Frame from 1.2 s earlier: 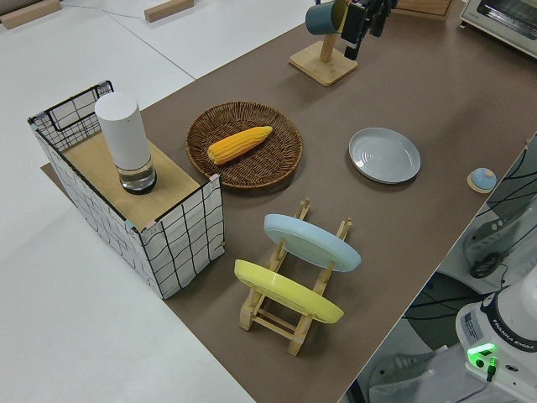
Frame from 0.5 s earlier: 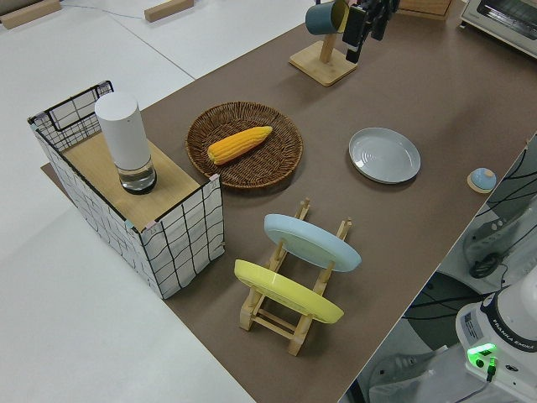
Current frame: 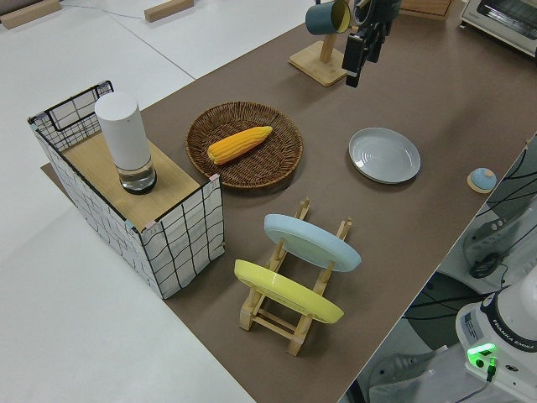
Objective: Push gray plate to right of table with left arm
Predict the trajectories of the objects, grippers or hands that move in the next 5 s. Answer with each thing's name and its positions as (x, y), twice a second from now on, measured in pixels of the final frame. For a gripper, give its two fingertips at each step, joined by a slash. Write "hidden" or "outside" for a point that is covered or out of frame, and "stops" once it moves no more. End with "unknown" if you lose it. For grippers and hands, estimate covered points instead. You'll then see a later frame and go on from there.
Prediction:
gray plate: (384, 155) (384, 155) (384, 155) (384, 155) (384, 155) (384, 155) (384, 155) (387, 152) (394, 144) (407, 132) (421, 121)
black robot gripper: (352, 86)/(372, 61) (347, 119)/(365, 94) (353, 143)/(369, 119) (363, 165)/(376, 142) (371, 184)/(382, 162) (371, 185)/(380, 166) (372, 185)/(379, 171) (376, 182)/(382, 171) (390, 170)/(394, 163) (405, 158)/(408, 151) (419, 145)/(423, 139)

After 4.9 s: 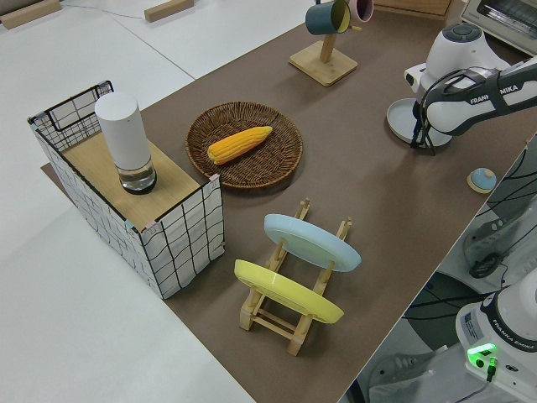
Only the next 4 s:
gray plate: (420, 123) (432, 107) (442, 94) (444, 92) stops
black robot gripper: (418, 147)/(421, 141) (430, 130)/(433, 124) (439, 114)/(442, 108) (424, 103)/(430, 90) (409, 92)/(418, 72) (392, 84)/(404, 59) (365, 85)/(384, 62) (360, 81)/(379, 58) (358, 76)/(378, 54)

